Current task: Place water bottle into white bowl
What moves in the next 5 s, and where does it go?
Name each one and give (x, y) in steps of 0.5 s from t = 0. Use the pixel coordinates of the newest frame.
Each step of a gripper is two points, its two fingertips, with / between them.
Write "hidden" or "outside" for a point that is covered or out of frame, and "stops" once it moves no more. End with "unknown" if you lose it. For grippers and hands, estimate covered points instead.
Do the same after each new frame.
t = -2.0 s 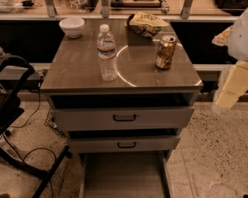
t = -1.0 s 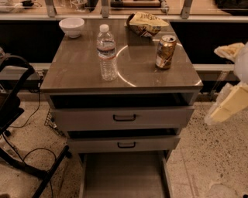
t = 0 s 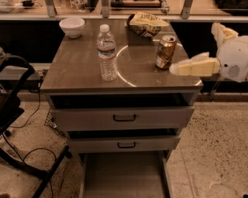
clear plastic water bottle: (107, 54) (107, 54) (107, 54) (107, 54) (107, 54) (107, 54) (105, 53) (104, 54) (97, 44) (84, 15) (76, 2)
robot gripper: (172, 69)/(215, 26) (156, 56)/(203, 17) (140, 62)/(183, 23) (120, 65)/(159, 28) (99, 68)/(134, 33) (91, 63)/(121, 36) (91, 54)/(110, 40) (92, 53)/(107, 41) (85, 43)/(101, 31) (73, 16)/(90, 1) outside

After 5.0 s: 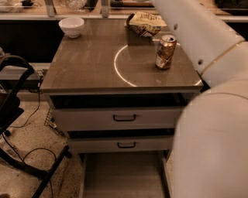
clear plastic water bottle: (76, 2) (73, 2) (70, 2) (69, 2) (70, 2) (69, 3) (69, 4) (69, 6) (70, 7) stops

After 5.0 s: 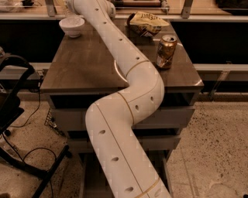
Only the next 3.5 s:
clear plastic water bottle: (69, 8) (66, 9) (65, 10) (64, 11) (64, 13) (64, 13) (63, 14) (60, 23)
robot gripper: (57, 1)/(71, 0) (53, 1)/(69, 0) (52, 3)/(67, 0) (52, 7)/(67, 1) (52, 10)/(67, 3) (53, 11)/(67, 4) (50, 13)/(70, 3) (41, 21)/(77, 2)

